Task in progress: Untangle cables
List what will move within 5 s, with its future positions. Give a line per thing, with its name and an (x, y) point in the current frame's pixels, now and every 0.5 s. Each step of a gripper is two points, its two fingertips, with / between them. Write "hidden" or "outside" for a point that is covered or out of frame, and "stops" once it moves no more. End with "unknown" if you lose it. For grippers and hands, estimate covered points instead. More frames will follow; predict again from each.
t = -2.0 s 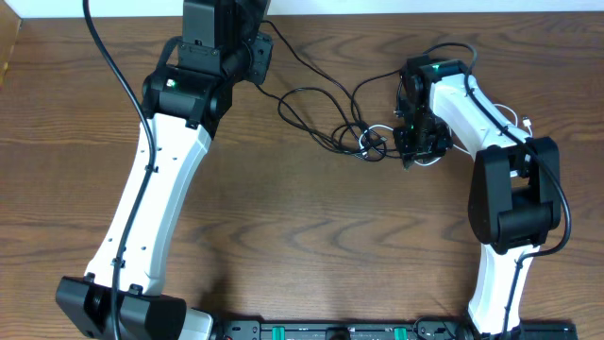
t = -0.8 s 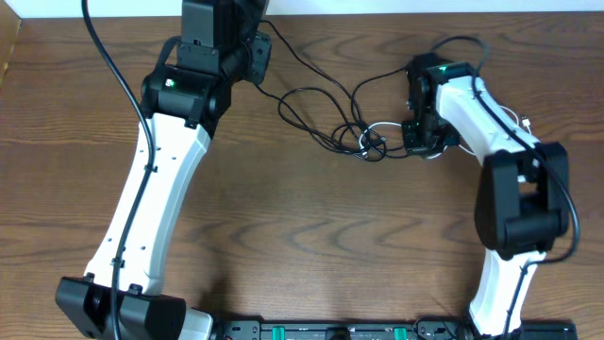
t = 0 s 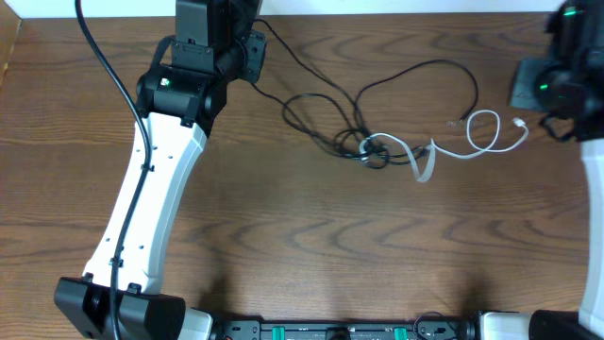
white cable: (444, 146) (428, 148) (428, 148) (428, 148) (428, 148) (428, 148) (428, 148) (428, 148) (426, 150) (423, 153) (412, 149)
short black cable: (353, 139) (346, 141) (346, 141) (346, 141) (346, 141) (346, 141) (346, 141) (346, 141) (346, 141) (346, 141) (338, 143)
robot's right gripper: (531, 82)/(531, 82) (521, 86)/(525, 86) (424, 115)/(446, 114) (398, 138)/(418, 136) (394, 144)/(413, 141) (392, 147)/(411, 145) (387, 150)/(407, 146) (391, 161)/(411, 158) (397, 171)/(399, 170) (389, 170)/(389, 170) (369, 174)/(369, 174)

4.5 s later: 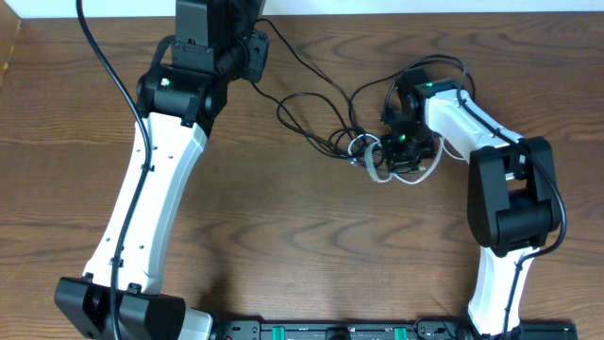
white cable: (423, 153) (412, 149) (401, 144) (408, 141) (396, 152) (389, 154) (389, 154) (389, 154) (389, 153) (393, 145) (401, 140)
long black cable: (338, 102) (334, 104) (330, 106) (330, 106) (327, 105) (323, 104) (324, 105) (328, 106) (329, 107) (329, 109) (334, 109)
short black cable: (346, 141) (338, 143) (330, 144) (330, 144) (330, 144) (327, 144) (327, 144) (327, 144) (327, 144) (323, 149) (330, 151)
robot's left gripper: (250, 32)/(252, 33) (250, 32)/(252, 33) (250, 32)/(252, 33) (250, 32)/(252, 33) (227, 27)/(229, 27) (218, 26)/(220, 27) (232, 30)/(234, 31) (253, 34)/(254, 35) stops
robot's right gripper: (389, 170)/(389, 170) (369, 174)/(369, 174) (388, 142)/(388, 142) (424, 121)/(424, 121) (510, 95)/(510, 95) (483, 100)/(498, 100) (383, 130)/(403, 125) (334, 146)/(349, 140) (329, 146)/(345, 140) (331, 157)/(344, 153) (347, 156)/(347, 156)

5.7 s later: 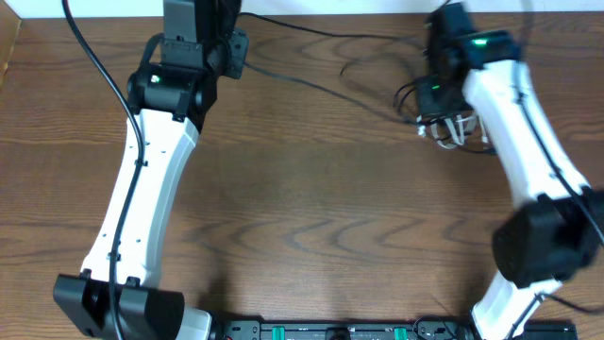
white cable: (457, 128) (504, 135) (413, 146) (389, 146) (397, 149) (409, 152) (412, 153) stops
long black cable: (368, 76) (382, 76) (269, 104) (252, 112) (293, 124) (342, 138) (349, 142) (333, 140) (323, 138) stops
short black cable: (431, 116) (466, 118) (287, 143) (257, 144) (292, 155) (337, 168) (344, 172) (336, 172) stops
robot's left gripper: (221, 30)/(223, 31) (209, 38)/(211, 39) (137, 45)/(139, 45) (189, 41)/(191, 42) (300, 51)/(301, 52) (331, 65)/(333, 67) (313, 58)/(316, 61) (220, 21)/(276, 49) (197, 24)/(251, 47) stops
robot's right gripper: (438, 109)/(438, 109) (520, 101)/(520, 101) (580, 107)/(580, 107) (528, 96)/(536, 98) (522, 95)/(529, 96) (520, 97)/(526, 98) (518, 97)/(527, 98) (453, 96)/(474, 95) (366, 139)/(380, 134) (349, 157)/(361, 151) (345, 165)/(356, 159)

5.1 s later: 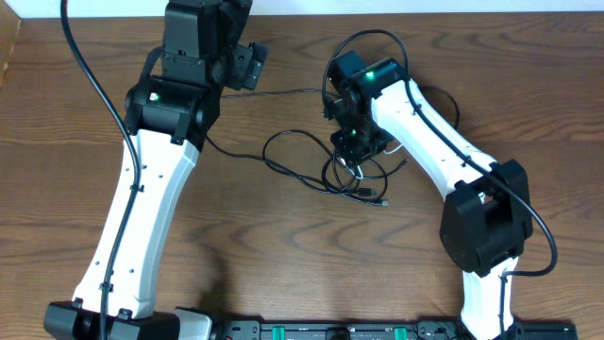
white cable: (410, 157) (410, 157) (410, 157) (410, 156) (420, 150) (436, 139) (446, 136) (494, 146) (542, 157) (553, 187) (555, 214)
robot's right gripper: (349, 165)/(359, 159) (354, 166)/(366, 160) (353, 172)/(367, 165) (357, 173)/(357, 173) (350, 162)/(350, 162) (405, 103)/(405, 103) (456, 103)/(456, 103) (539, 102)/(539, 102) outside outside outside

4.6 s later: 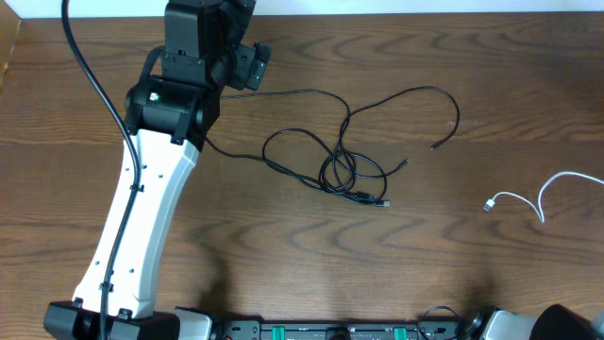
white cable: (553, 195) (555, 219) (561, 213) stops
long black cable: (323, 138) (323, 138) (323, 138) (323, 138) (323, 138) (323, 138) (323, 138) (323, 138) (323, 139) (323, 140) (339, 139)
short black cable: (335, 171) (335, 171) (335, 171) (335, 171) (335, 171) (335, 171) (335, 171) (335, 171) (334, 172) (333, 173) (358, 160)
robot's right gripper: outside outside (566, 98)/(594, 106) (452, 102)/(477, 100) (376, 142)/(393, 136) (354, 169)/(370, 162) (342, 174)/(357, 168) (338, 182)/(354, 176) (344, 177)/(360, 171) (346, 181)/(356, 177) (347, 171)/(347, 171)

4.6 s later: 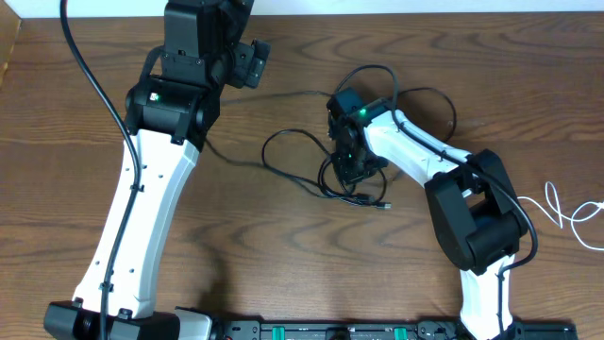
long black cable: (323, 140) (343, 139) (363, 138) (358, 138) (348, 145) stops
short black cable: (333, 173) (365, 156) (396, 140) (387, 133) (376, 153) (374, 159) stops
robot's left gripper: (200, 21)/(254, 44) (200, 20)/(254, 44) (211, 23)/(264, 48) (248, 28)/(294, 58) (261, 33)/(305, 64) stops
robot's right gripper: (351, 179)/(351, 179) (352, 164)/(352, 164) (407, 107)/(407, 107) (401, 90)/(401, 90) (413, 45)/(413, 45) (405, 84)/(427, 80) (392, 116)/(408, 113) (394, 128)/(409, 125) (394, 143)/(412, 139) (404, 150)/(423, 147) (404, 153)/(424, 148)

